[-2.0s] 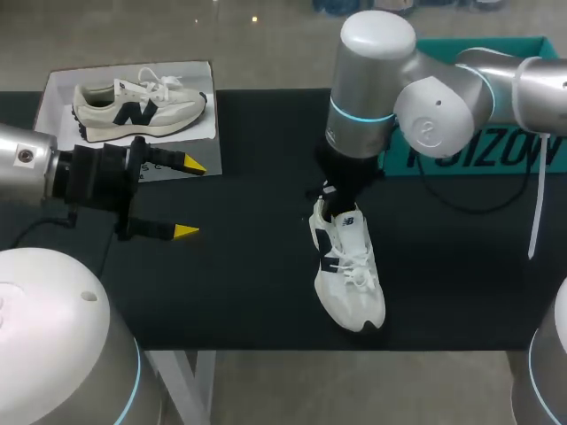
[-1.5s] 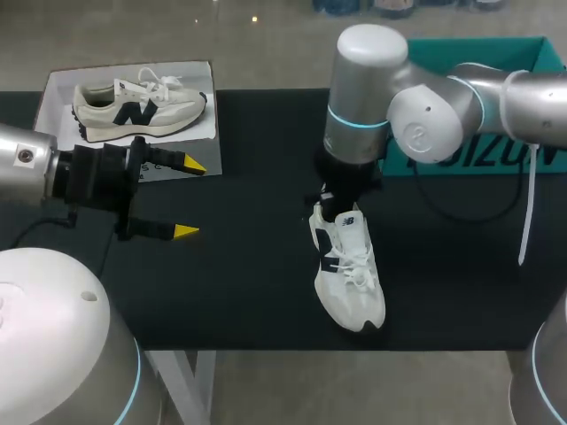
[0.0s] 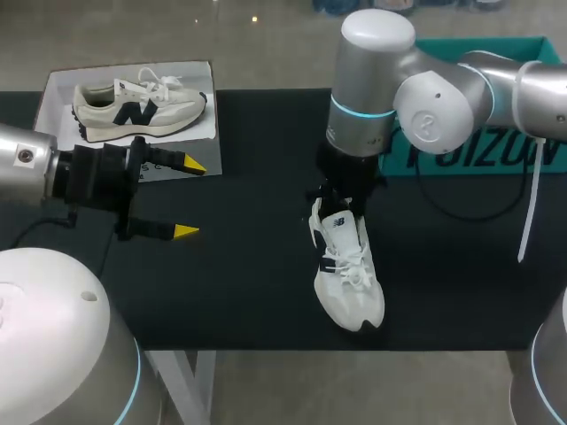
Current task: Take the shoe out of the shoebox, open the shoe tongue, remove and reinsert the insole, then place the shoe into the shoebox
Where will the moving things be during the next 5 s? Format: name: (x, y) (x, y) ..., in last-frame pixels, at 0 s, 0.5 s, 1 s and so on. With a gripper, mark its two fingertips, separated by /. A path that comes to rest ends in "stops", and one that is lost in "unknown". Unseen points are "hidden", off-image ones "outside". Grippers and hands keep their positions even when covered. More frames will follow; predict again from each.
right gripper: (326, 228)/(358, 223) (324, 228)/(360, 224) (322, 226)/(359, 220) (321, 221)/(363, 210) (328, 222)/(377, 209) (343, 247)/(362, 241) (348, 250)/(353, 248) (349, 239)/(360, 229) (346, 232)/(366, 212) (340, 230)/(355, 199) (346, 237)/(350, 198)

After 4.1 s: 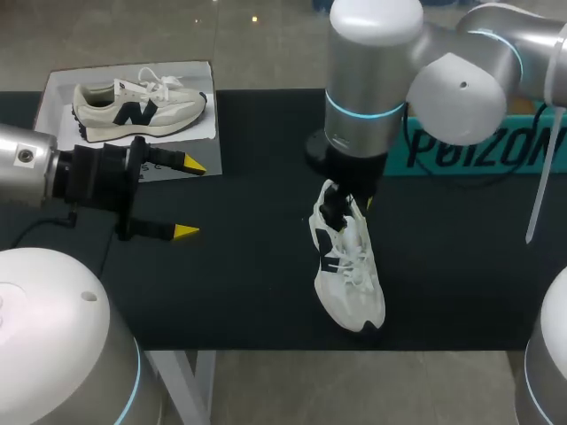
white sneaker with black logo: (347, 259) (347, 259) (347, 259) (347, 259) (347, 259) (347, 259) (347, 259) (347, 259) (347, 260) (347, 258) (357, 235)
right gripper: (342, 233)/(367, 211) (339, 229)/(353, 196) (347, 239)/(349, 198) (347, 228)/(331, 189) (343, 206)/(323, 167) (337, 205)/(320, 168) (337, 206)/(323, 169) (337, 205)/(326, 171) (336, 199)/(331, 182) (332, 192)/(330, 183) (340, 165)/(338, 158)

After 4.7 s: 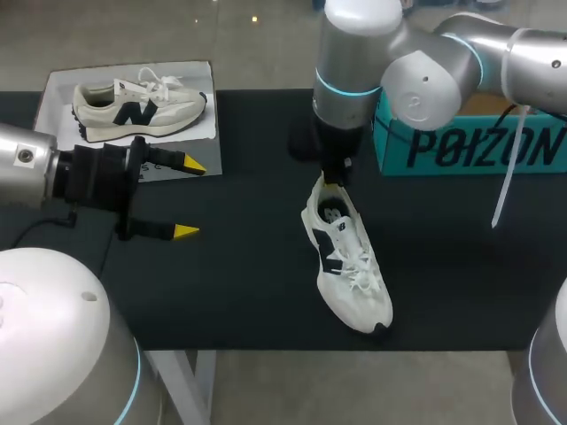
white sneaker with black logo: (346, 257) (364, 221) (382, 185) (400, 149) (427, 99) (455, 49) (438, 37) (443, 37) (473, 50) (485, 67) (485, 77)
right gripper: (330, 189)/(328, 182) (347, 149)/(345, 142) (364, 109)/(362, 102) (382, 69)/(379, 62) (437, 35)/(438, 31) (493, 0)/(496, 0) outside outside (549, 9)/(556, 8) (558, 36)/(565, 36) (554, 51)/(563, 52)

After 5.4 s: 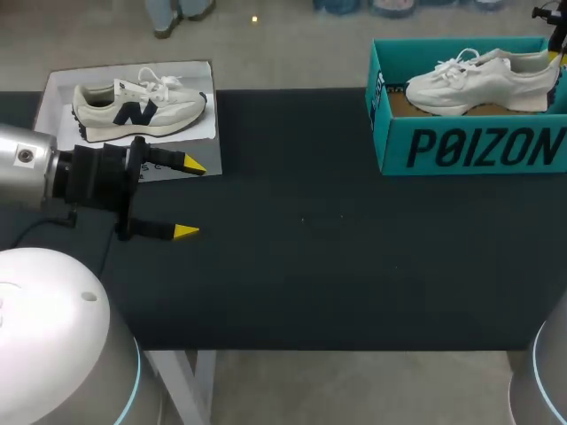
white sneaker with black logo: (485, 85) (481, 101) (477, 118) (473, 129) (470, 132) stops
left gripper: (206, 171)/(199, 230) (206, 171)/(199, 230) (206, 171)/(199, 230) (206, 171)/(199, 230) (206, 171)/(199, 230) (206, 171)/(199, 230) (206, 171)/(199, 230) (190, 168)/(179, 226) (123, 161)/(93, 212) (127, 166)/(82, 204) (104, 148)/(53, 170)
right gripper: (552, 62)/(562, 65) (547, 80)/(557, 83) (542, 99)/(551, 101) (536, 112)/(548, 114) (528, 117)/(547, 120) (512, 90)/(554, 93) (495, 73)/(547, 74) stops

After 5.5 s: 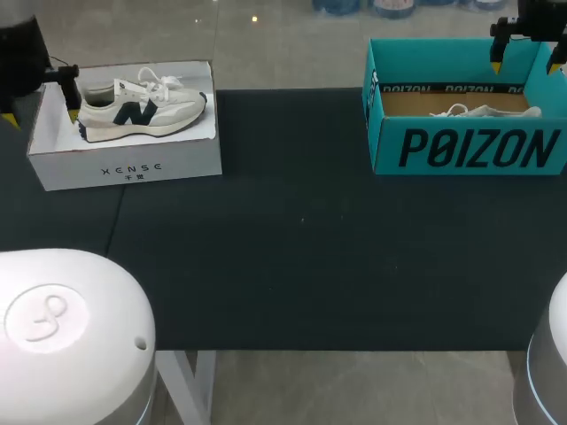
white sneaker with black logo: (137, 108) (137, 108) (137, 108) (137, 108) (137, 108) (137, 108) (137, 104) (136, 98) (136, 91) (151, 76) (195, 89)
left gripper: (74, 123)/(20, 128) (56, 101)/(5, 101) (63, 95)/(15, 98) (76, 95)/(31, 100) (84, 98)/(41, 101) (92, 101)/(50, 102) (92, 97)/(57, 98) (86, 89)/(61, 89) (80, 80)/(66, 81) (90, 63)/(80, 64) (131, 71)/(120, 73)

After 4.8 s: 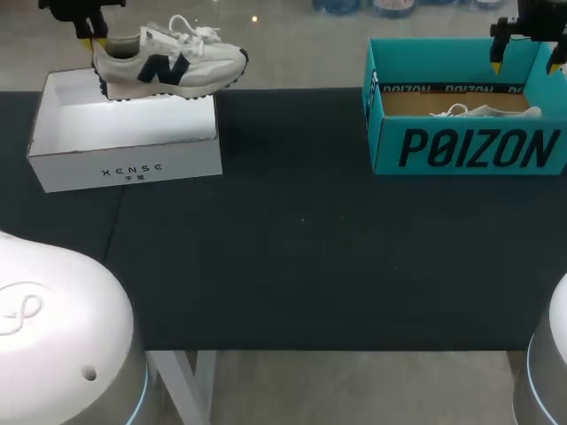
white sneaker with black logo: (166, 64) (238, 127) (284, 182) (312, 223) (319, 239) stops
left gripper: (103, 49)/(92, 50) (174, 104)/(162, 108) (221, 163)/(208, 164) (250, 207)/(236, 207) (261, 226)/(242, 226) (262, 213)/(230, 221) (258, 186)/(211, 207) (242, 181)/(205, 217) (227, 185)/(203, 233) (226, 205)/(210, 248) (225, 224)/(217, 263)

